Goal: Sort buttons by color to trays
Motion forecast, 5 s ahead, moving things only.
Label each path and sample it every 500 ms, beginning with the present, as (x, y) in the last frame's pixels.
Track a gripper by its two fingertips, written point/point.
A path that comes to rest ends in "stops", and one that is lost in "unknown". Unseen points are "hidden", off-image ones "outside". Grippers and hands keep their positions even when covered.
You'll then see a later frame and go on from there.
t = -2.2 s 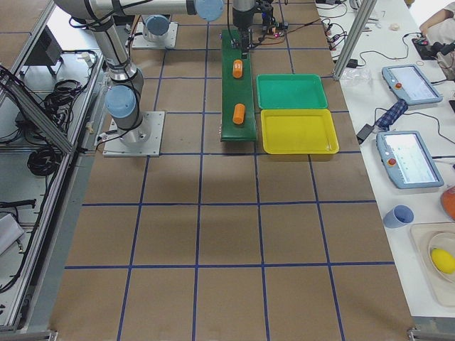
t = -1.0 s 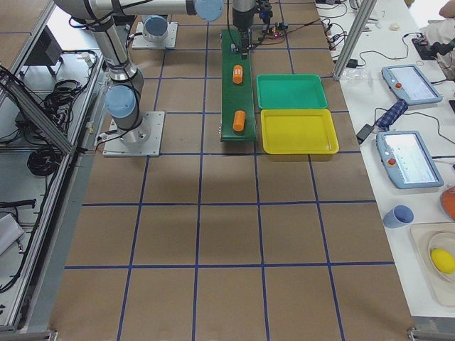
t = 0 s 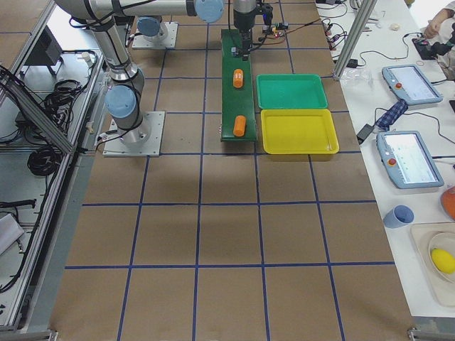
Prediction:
plain orange cylinder: (240, 126) (240, 129) (240, 133) (235, 145) (229, 162) (227, 167) stops
orange cylinder with white print: (238, 78) (238, 81) (238, 83) (238, 86) (238, 88) (238, 91) (239, 93) (239, 96) (239, 99) (239, 102) (239, 105)
yellow push button: (238, 51) (238, 53) (239, 55) (239, 58) (239, 60) (239, 62) (239, 65) (240, 67) hidden hidden hidden
robot's left gripper: (235, 22)/(234, 25) (234, 24)/(233, 27) (234, 25)/(232, 30) (241, 12)/(239, 20) outside/(260, 7) (281, 2)/(281, 10) (283, 14)/(284, 21) (282, 21)/(283, 27) (280, 25)/(281, 29) (278, 18)/(278, 21) (262, 9)/(262, 12)
robot's right gripper: (243, 47)/(246, 61) (244, 54)/(247, 69) (237, 55)/(240, 70) (238, 57)/(240, 72) (239, 62)/(240, 77) (237, 62)/(246, 76) (241, 61)/(258, 70) (238, 58)/(259, 63) (228, 71)/(247, 76) (226, 81)/(245, 85) (230, 84)/(249, 88)

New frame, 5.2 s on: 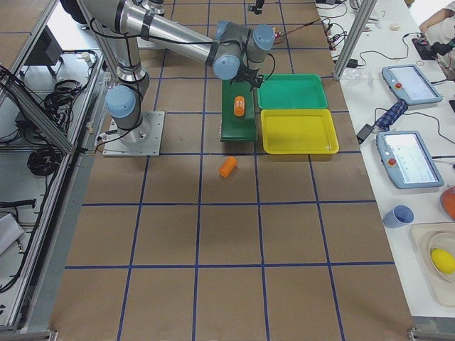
orange cylinder with white print: (239, 106) (239, 108) (239, 112) (240, 115) (240, 118) (240, 121) (240, 124) (240, 127) (240, 130) (239, 142) (237, 157)
yellow push button: hidden hidden hidden hidden hidden hidden hidden hidden (242, 99) (255, 103) (273, 112)
yellow push button: hidden hidden hidden hidden hidden hidden (269, 29) (269, 26) (268, 24) (259, 18) (247, 14)
robot's left gripper: (255, 12)/(255, 14) (245, 24)/(245, 27) (238, 28)/(238, 32) (239, 23)/(238, 30) (254, 6)/(255, 14) (268, 10)/(268, 18) (268, 22)/(269, 30) (267, 25)/(267, 32) (267, 26)/(267, 29) (259, 12)/(260, 16) (244, 15)/(245, 18)
robot's right gripper: (231, 83)/(249, 89) (233, 78)/(247, 91) (237, 72)/(245, 89) (239, 79)/(244, 97) (241, 83)/(243, 100) (240, 87)/(242, 104) (239, 85)/(240, 101) (238, 86)/(239, 101) (238, 94)/(240, 104) (252, 98)/(253, 104) (273, 109)/(276, 115)

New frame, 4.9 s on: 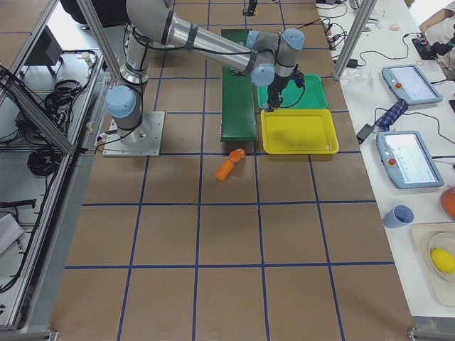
plain orange cylinder: (225, 170) (221, 168) (217, 166) stops
orange cylinder with white print: (237, 155) (238, 162) (239, 167) stops
yellow push button: (270, 107) (281, 127) (289, 143) (288, 146) stops
green push button: (237, 70) hidden hidden hidden hidden hidden hidden (239, 85) (240, 88) (248, 89) (269, 89)
green push button: hidden hidden (237, 50) (237, 52) (237, 55) hidden hidden hidden hidden hidden (238, 69)
yellow push button: (249, 13) (243, 20) (239, 26) (239, 30) (240, 33) hidden hidden hidden hidden hidden hidden
robot's left gripper: (248, 12)/(249, 16) (239, 20)/(239, 24) (237, 25)/(238, 29) (240, 16)/(240, 25) outside outside outside stops
robot's right gripper: (269, 105)/(271, 111) (285, 128)/(289, 134) (286, 139)/(290, 147) (283, 134)/(291, 149) (273, 124)/(280, 139) (251, 106)/(254, 121) (244, 86)/(244, 99) (242, 81)/(242, 93) (241, 84)/(240, 95) (247, 86)/(247, 90) (272, 84)/(273, 89)

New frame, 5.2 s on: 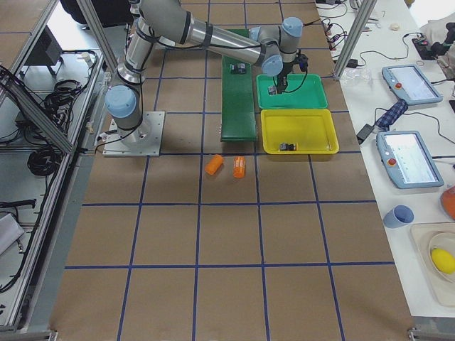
green push button: (276, 90) (278, 95) (281, 100) stops
green push button: (238, 69) (238, 71) (239, 73) (239, 76) (239, 78) (239, 81) (240, 83) (254, 84) (268, 85) (281, 87) (282, 95)
robot's right gripper: (278, 88)/(279, 92) (285, 97)/(286, 102) (283, 93)/(286, 104) (273, 81)/(277, 94) (249, 79)/(252, 92) (239, 72)/(239, 86) (235, 76)/(236, 88) (238, 81)/(238, 86) (261, 77)/(261, 81) (278, 87)/(279, 91) (279, 90)/(281, 95)

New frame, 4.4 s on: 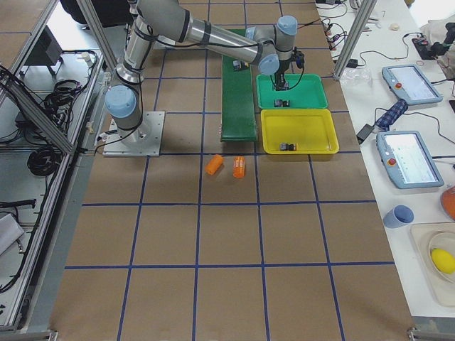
green push button: (281, 86) (282, 94) stops
yellow push button: (241, 65) (241, 68) (241, 70) (241, 72) (241, 74) (241, 76) (242, 78) (241, 80) (241, 81) stops
robot's right gripper: (277, 86)/(278, 91) (280, 90)/(281, 95) (275, 84)/(278, 93) (257, 74)/(260, 84) (235, 85)/(238, 95) (234, 79)/(234, 91) (237, 76)/(237, 87) (237, 77)/(237, 88) (237, 79)/(236, 90) (237, 80)/(237, 89) (241, 81)/(241, 86)

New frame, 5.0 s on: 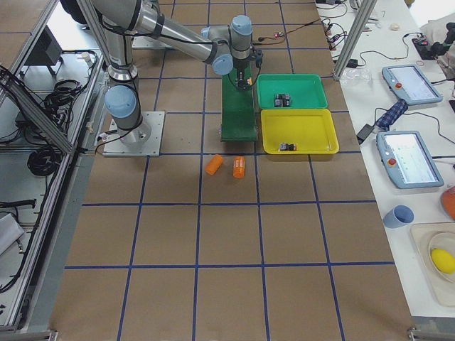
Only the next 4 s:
yellow push button: (244, 83) (268, 86) (276, 105) (284, 125) (288, 134) stops
robot's right gripper: (241, 81)/(242, 85) (263, 85)/(264, 90) (284, 121)/(285, 126) (286, 129)/(288, 137) (281, 106)/(285, 122) (257, 57)/(259, 72) (239, 38)/(242, 53) (245, 36)/(247, 51) (245, 35)/(248, 50)

